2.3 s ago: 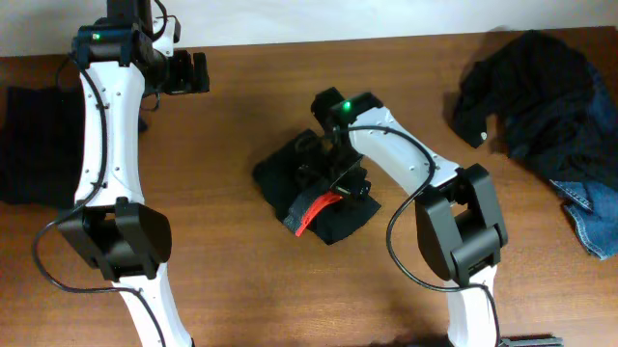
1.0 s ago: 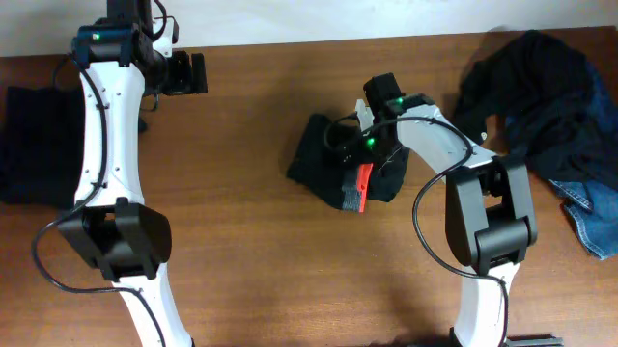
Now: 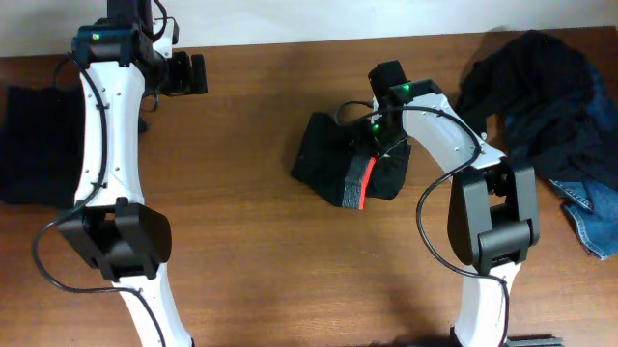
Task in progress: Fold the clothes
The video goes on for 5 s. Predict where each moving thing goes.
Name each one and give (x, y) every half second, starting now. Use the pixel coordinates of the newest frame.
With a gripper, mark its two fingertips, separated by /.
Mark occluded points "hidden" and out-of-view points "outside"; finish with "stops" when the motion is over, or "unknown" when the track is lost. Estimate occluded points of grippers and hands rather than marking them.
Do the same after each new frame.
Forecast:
black shorts with red-grey waistband: (351, 160) (356, 161) (384, 159) (397, 163) (406, 167) (401, 167) (382, 170) (326, 173) (317, 178) (310, 182) (310, 182)
robot's left gripper: (156, 88)/(204, 82) (156, 88)/(204, 82) (157, 88)/(204, 82) (157, 90)/(204, 84) (157, 90)/(204, 84) (156, 89)/(204, 83) (121, 97)/(169, 87) (47, 133)/(93, 110) (90, 125)/(134, 105) (190, 152)/(221, 138) (235, 180)/(254, 165)
robot's right gripper: (351, 153)/(378, 159) (365, 155)/(365, 155) (395, 145)/(397, 145) (410, 158)/(410, 158) (409, 157)/(446, 172) (396, 149)/(396, 149) (360, 161)/(361, 161) (305, 167)/(307, 167) (274, 175)/(300, 170) (326, 88)/(371, 91) (362, 82)/(407, 88)

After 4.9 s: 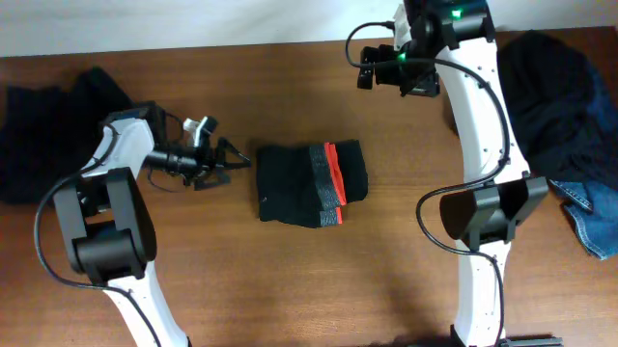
black shorts with red-grey waistband: (310, 182) (310, 182) (311, 182) (310, 181) (307, 176) (304, 172) (306, 170) (312, 170) (319, 170) (286, 130) (227, 74)
robot's left gripper: (231, 178)/(250, 163) (242, 176)/(261, 163) (261, 180)/(284, 167) (279, 179)/(297, 162) (303, 181)/(306, 179) (280, 174)/(281, 173) (259, 174)/(267, 164) (269, 169)/(279, 159) (289, 165)/(289, 165) (266, 132)/(267, 132) (219, 55)/(220, 54)
robot's right gripper: (359, 83)/(404, 89) (363, 82)/(408, 88) (363, 82)/(408, 88) (373, 83)/(419, 90) (386, 82)/(431, 91) (386, 86)/(431, 94) stops

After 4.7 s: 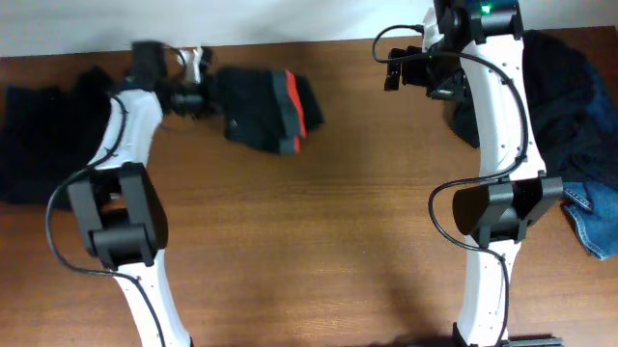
black shorts with red-grey waistband: (267, 108) (198, 65) (118, 77) (86, 90) (53, 103) (42, 119) (43, 137) (45, 146) (47, 153) (49, 156) (50, 157)
robot's left gripper: (245, 96)/(246, 95) (195, 51)/(196, 50) (115, 61)/(115, 60) (52, 70)/(52, 68) outside outside outside outside (24, 139)/(50, 118) (71, 121)/(107, 116) (65, 125)/(105, 127)

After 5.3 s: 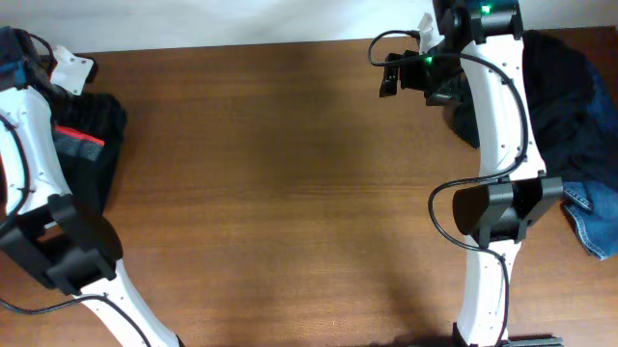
robot's left gripper: (67, 112)/(109, 120) (90, 107)/(128, 117) (103, 96)/(140, 109) (82, 90)/(124, 102) (73, 98)/(115, 106) (48, 68)/(99, 74) (109, 55)/(157, 63) (180, 62)/(225, 72) (203, 67)/(248, 78) stops
robot's right gripper: (381, 93)/(426, 101) (381, 93)/(426, 101) (381, 93)/(426, 101) (381, 92)/(425, 100) (381, 92)/(426, 100) (381, 88)/(425, 95) (394, 92)/(441, 96) (433, 75)/(489, 78) (521, 57)/(583, 77) stops

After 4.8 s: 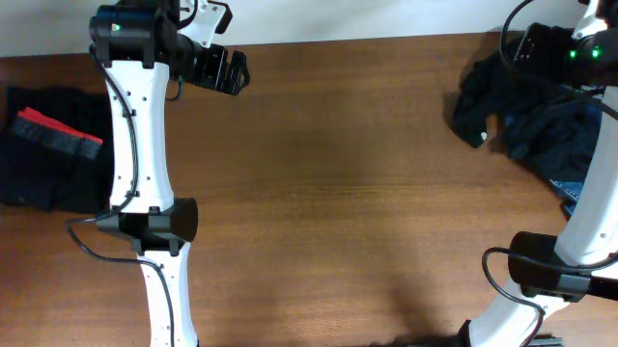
robot's left gripper: (203, 67)/(248, 78) (203, 67)/(248, 78) (202, 68)/(248, 78) (202, 68)/(248, 78) (202, 68)/(248, 78) (202, 68)/(248, 78) (202, 67)/(248, 78) (202, 68)/(248, 78) (204, 43)/(251, 56) (200, 11)/(256, 39) (193, 139)/(245, 160)
robot's right gripper: (521, 57)/(582, 77) (536, 58)/(602, 80) (484, 114)/(543, 120) (446, 199)/(496, 197) (438, 207)/(486, 204) (432, 209)/(481, 204) (425, 213)/(476, 201) stops

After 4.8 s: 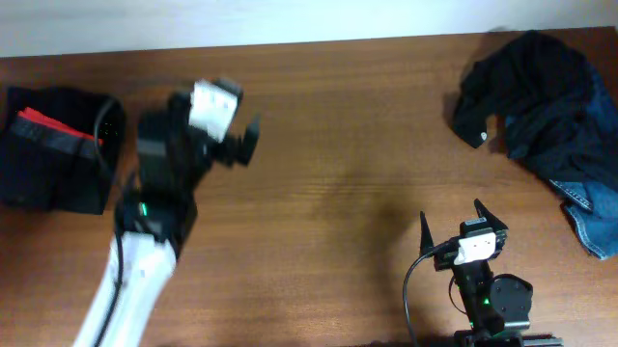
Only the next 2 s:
robot's left gripper: (202, 89)/(253, 113) (172, 183)/(226, 198) (165, 215)/(218, 223) (160, 219)/(214, 226) (159, 219)/(213, 226)

